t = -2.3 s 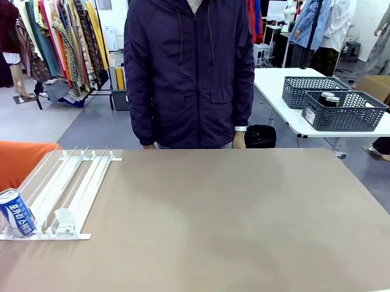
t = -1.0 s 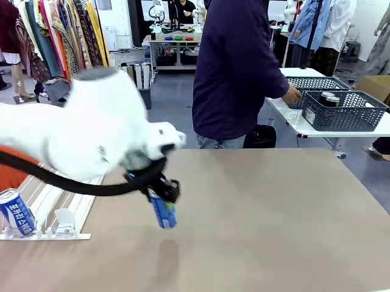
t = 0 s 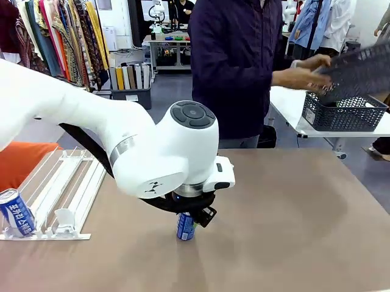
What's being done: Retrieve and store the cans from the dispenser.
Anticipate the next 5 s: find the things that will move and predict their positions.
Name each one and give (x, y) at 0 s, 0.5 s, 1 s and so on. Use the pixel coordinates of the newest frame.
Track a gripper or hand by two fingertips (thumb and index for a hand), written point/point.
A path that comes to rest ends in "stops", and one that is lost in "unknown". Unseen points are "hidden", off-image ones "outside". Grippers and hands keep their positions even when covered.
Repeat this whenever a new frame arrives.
blue Pocari Sweat can: (187, 220) (185, 217) (183, 216) (183, 216) (183, 216) (183, 216) (183, 216) (183, 216) (186, 211) (220, 193) (294, 165)
dark gray plastic basket: (357, 72) (331, 153) (328, 179) stops
hand on the left: (330, 78)/(331, 86) (283, 124)/(284, 138) (271, 134)/(272, 149) (230, 135)/(232, 147) (163, 151)/(160, 159) (160, 155)/(156, 162) (176, 145)/(176, 154) (195, 155)/(189, 165) (200, 183)/(184, 196) (229, 176)/(221, 191) (304, 149)/(301, 163)
hand on the right: (329, 59)/(329, 66) (321, 118)/(329, 115) (310, 134)/(318, 135) (276, 133)/(283, 140) (234, 146)/(238, 154) (227, 151)/(231, 159) (231, 152)/(235, 159) (237, 151)/(241, 158) (248, 150)/(251, 157) (255, 151)/(258, 159) outside
robot's left gripper: (196, 224)/(181, 212) (197, 221)/(174, 205) (197, 197)/(168, 183) (140, 138)/(112, 140) outside outside outside outside outside outside outside

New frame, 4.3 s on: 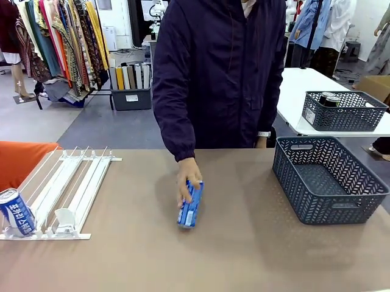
blue Pocari Sweat can: (191, 204) (265, 176) (323, 155) (321, 159) stops
blue Pocari Sweat can: (16, 213) (16, 213) (16, 213) (16, 213) (16, 213) (16, 213) (16, 213) (16, 213) (7, 200) (1, 177) (0, 175)
hand on the left: (199, 187)/(190, 202) (274, 160)/(269, 174) (331, 137)/(329, 150) (313, 130)/(313, 145) (239, 131)/(238, 140) (171, 143)/(168, 150) (159, 153)/(155, 161) (155, 156)/(151, 164) (158, 155)/(154, 163) (168, 156)/(164, 163) (173, 153)/(170, 161)
hand on the right: (255, 151)/(258, 159) outside outside (263, 151)/(266, 158) (244, 153)/(247, 160) (229, 151)/(233, 159) (229, 152)/(233, 160) (231, 155)/(234, 162) (232, 154)/(236, 161) (241, 152)/(244, 160) (245, 151)/(248, 159)
robot's left gripper: outside outside outside (26, 182)/outside (30, 202)/outside (28, 204)/outside (21, 210)/outside (19, 211)/outside (10, 201)/outside outside outside

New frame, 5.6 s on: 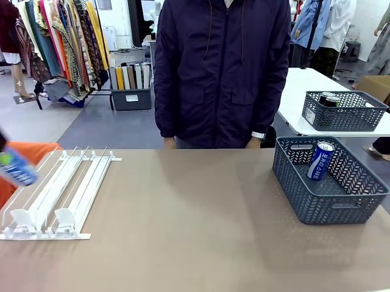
blue Pocari Sweat can: (13, 166) (167, 188) (204, 196) (208, 200) (206, 205) (207, 206) (207, 206) (220, 202) (294, 150) (298, 160) (297, 160)
hand on the left: (176, 152)/(172, 160) (176, 152)/(172, 160) outside outside outside outside (211, 141)/(209, 148) (226, 184)/(218, 199) (301, 133)/(296, 146) (286, 142)/(281, 151) (240, 132)/(238, 140)
hand on the right: (246, 151)/(249, 159) (245, 151)/(248, 159) (245, 152)/(248, 159) (246, 152)/(249, 159) (246, 153)/(249, 160) (246, 152)/(249, 159) (246, 150)/(249, 158) (251, 146)/(255, 153) (251, 147)/(255, 154) (246, 148)/(250, 155) (243, 148)/(247, 155)
robot's left gripper: (9, 162)/outside (185, 182)/(167, 175) (211, 209)/(198, 196) (211, 203)/(198, 192) (211, 207)/(197, 198) (218, 196)/(195, 182) (181, 143)/(149, 140) (13, 116)/outside outside outside outside

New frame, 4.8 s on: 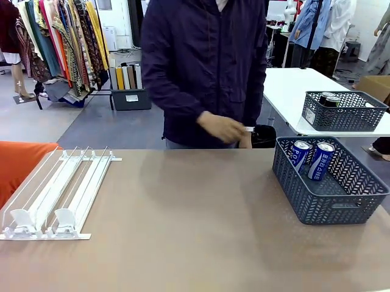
blue Pocari Sweat can: (321, 161) (321, 161) (321, 161) (321, 161) (321, 161) (317, 153) (301, 114) (284, 75) (286, 75) (293, 85) (297, 91)
blue Pocari Sweat can: (297, 160) (297, 160) (297, 160) (297, 160) (297, 160) (296, 153) (288, 116) (281, 79) (287, 79) (296, 89) (302, 95)
dark gray plastic basket: (328, 180) (328, 180) (328, 180) (328, 180) (328, 180) (327, 170) (320, 124) (312, 77) (313, 76) (315, 87) (317, 93)
hand on the left: (245, 129)/(243, 137) (233, 135)/(231, 143) (222, 142)/(218, 149) (210, 148)/(205, 155) (251, 144)/(248, 160) (284, 135)/(283, 156) (291, 105)/(289, 120) (298, 75)/(296, 85) (295, 78)/(293, 86) (290, 89)/(288, 96) (269, 104)/(266, 110)
hand on the right: (239, 148)/(243, 156) (248, 147)/(252, 153) (256, 145)/(261, 150) (264, 144)/(269, 147) (297, 141)/(303, 142) (319, 132)/(326, 130) (295, 97)/(303, 95) (271, 62)/(281, 59) (271, 65)/(278, 61) (277, 77)/(281, 72) (274, 94)/(276, 89)

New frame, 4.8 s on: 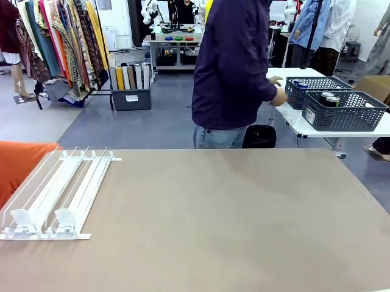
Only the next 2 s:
hand on the left: (286, 96)/(285, 102) (242, 116)/(239, 122) (197, 136)/(194, 143) (165, 152)/(162, 160) (185, 154)/(180, 162)
hand on the right: (280, 85)/(283, 78) (264, 107)/(267, 106) (247, 130)/(251, 134) (234, 148)/(238, 154) (232, 144)/(235, 148)

